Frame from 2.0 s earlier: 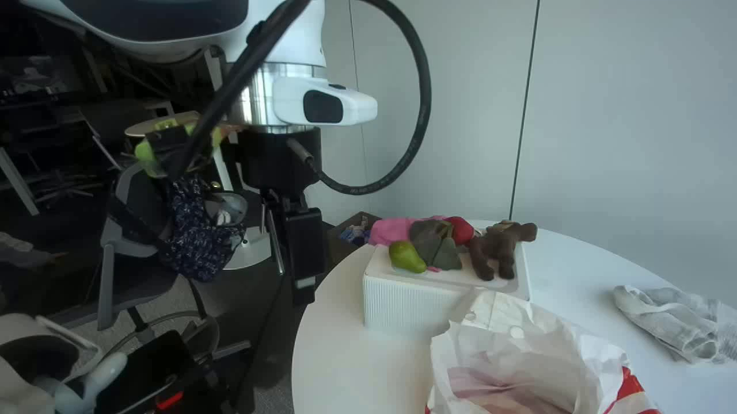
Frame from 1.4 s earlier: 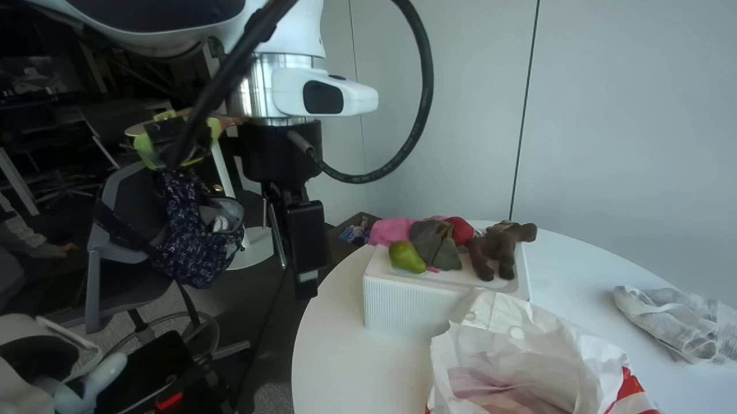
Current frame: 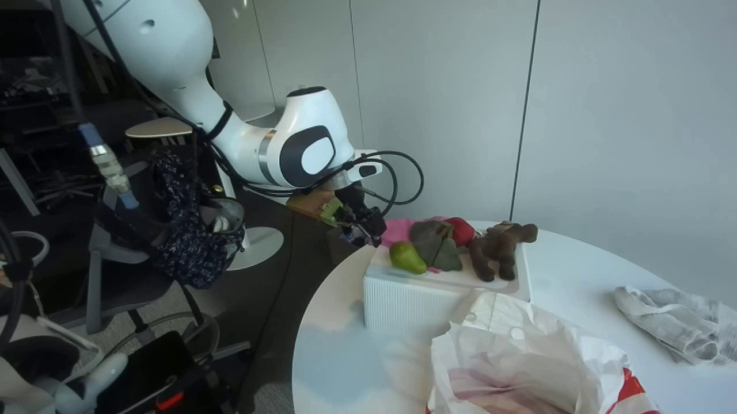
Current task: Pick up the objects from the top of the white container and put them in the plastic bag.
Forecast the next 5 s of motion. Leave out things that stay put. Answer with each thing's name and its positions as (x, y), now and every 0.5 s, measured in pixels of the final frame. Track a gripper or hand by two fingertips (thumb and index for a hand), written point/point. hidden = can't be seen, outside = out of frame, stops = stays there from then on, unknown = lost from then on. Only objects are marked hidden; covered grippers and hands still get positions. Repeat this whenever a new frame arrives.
green pear: (407, 256) (407, 256) (407, 257) (408, 257) (409, 258) (439, 292) (475, 331) (510, 370) (509, 389) (482, 396) (466, 397)
gripper: (380, 243)/(352, 233) (413, 248)/(394, 232) (404, 259)/(391, 242) (415, 262)/(400, 246) (413, 262)/(400, 249) (445, 231)/(430, 220) (543, 289)/(516, 275) (524, 371)/(498, 349) (528, 393)/(501, 373) (536, 382)/(496, 360) (463, 283)/(426, 274)

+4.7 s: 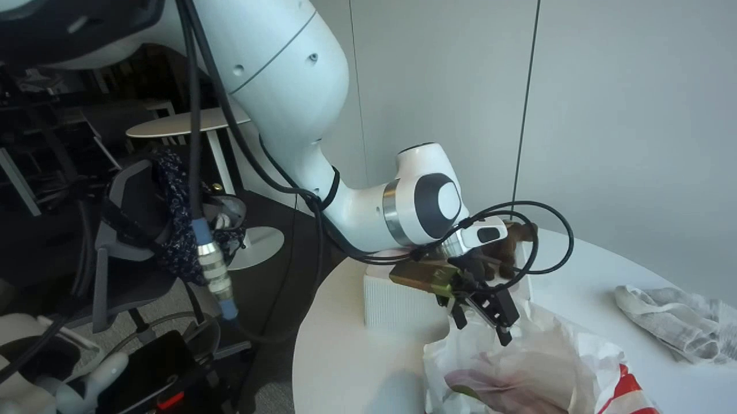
pink cloth: hidden (405, 236) (405, 236) (405, 236) (405, 236) (411, 236) (415, 227) (420, 214) (450, 177) (491, 149) (538, 185)
human hand: outside (32, 236)/(36, 245) (60, 236)/(66, 247) (80, 237)/(87, 248) (71, 246)/(79, 257) (34, 257)/(43, 266) outside outside outside outside outside
gripper: (510, 345)/(469, 331) (424, 259)/(391, 251) (378, 228)/(353, 217) (393, 231)/(371, 221) (395, 237)/(376, 227) (402, 235)/(395, 231) (399, 229)/(398, 228) (407, 177)/(405, 175) (426, 118)/(425, 115) (474, 72)/(472, 69) (524, 100)/(522, 96)

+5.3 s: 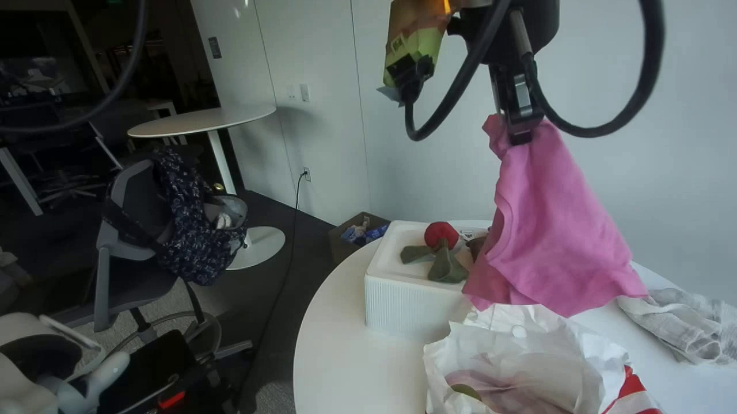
pink cloth: (546, 230) (511, 308) (531, 352) (520, 365) (524, 381) (531, 394) (537, 396) (536, 396) (524, 392) stops
gripper: (525, 143)/(524, 139) (494, 231)/(493, 227) (503, 294)/(501, 290) (482, 306)/(480, 302) (501, 349)/(499, 345) (507, 395)/(504, 391) (511, 396)/(509, 391) outside (538, 352)/(502, 325) (457, 254)/(426, 238) (410, 240)/(383, 227)

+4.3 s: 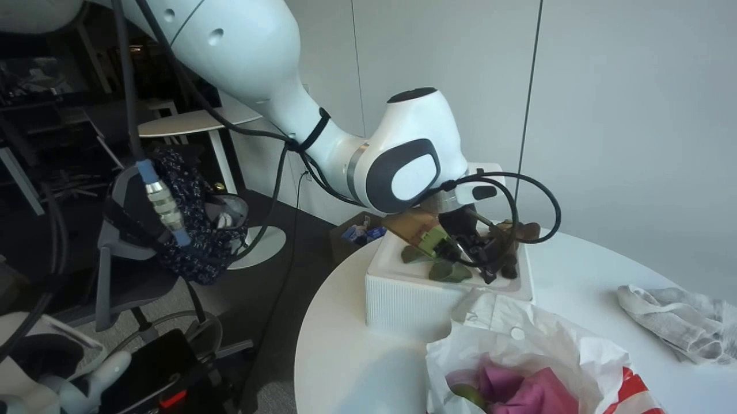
red plush radish with green leaves: (439, 252) (439, 252) (439, 252) (439, 252) (439, 252) (437, 244) (479, 191) (525, 294) (554, 388) (532, 394) (528, 394)
gripper: (490, 280)/(455, 260) (414, 243)/(387, 228) (420, 231)/(393, 223) (443, 215)/(414, 209) (456, 243)/(427, 237) (450, 237)/(436, 234) (485, 179)/(477, 179) (650, 268)/(634, 265) (557, 389)/(545, 383) (511, 391)/(502, 386) (543, 388)/(533, 384)

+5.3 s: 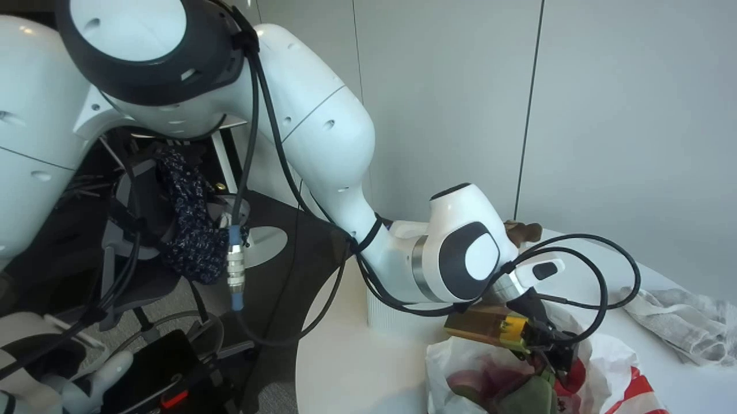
red plush radish with green leaves: (544, 386) (552, 403) (562, 402) stops
brown plush animal: (502, 248) (502, 248) (502, 248) (502, 248) (502, 248) (502, 248) (502, 248) (503, 248) (507, 248) (522, 247) (560, 203)
gripper: (563, 383)/(553, 380) outside (583, 392)/(542, 386) (546, 304)/(493, 312) (462, 243)/(424, 242) (461, 249)/(429, 244) (476, 234)/(444, 231) (502, 242)/(468, 238) (498, 260)/(472, 256) (500, 253)/(492, 252) (526, 195)/(521, 195)

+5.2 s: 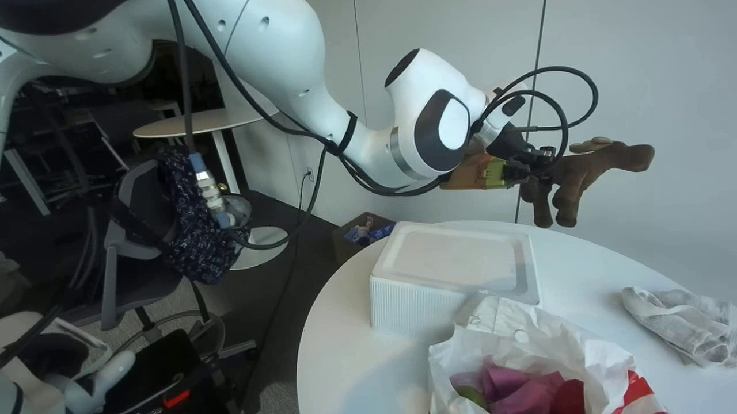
brown plush animal: (578, 176) (601, 267) (493, 363) (493, 362) (534, 377) (553, 400) (567, 408) stops
gripper: (547, 183)/(541, 183) (553, 259)/(545, 258) (457, 338)/(451, 336) (454, 349)/(449, 347) (515, 367)/(509, 364) outside/(529, 412) outside outside/(525, 405) (567, 389)/(508, 369) (467, 373)/(417, 357) (439, 368)/(395, 359)

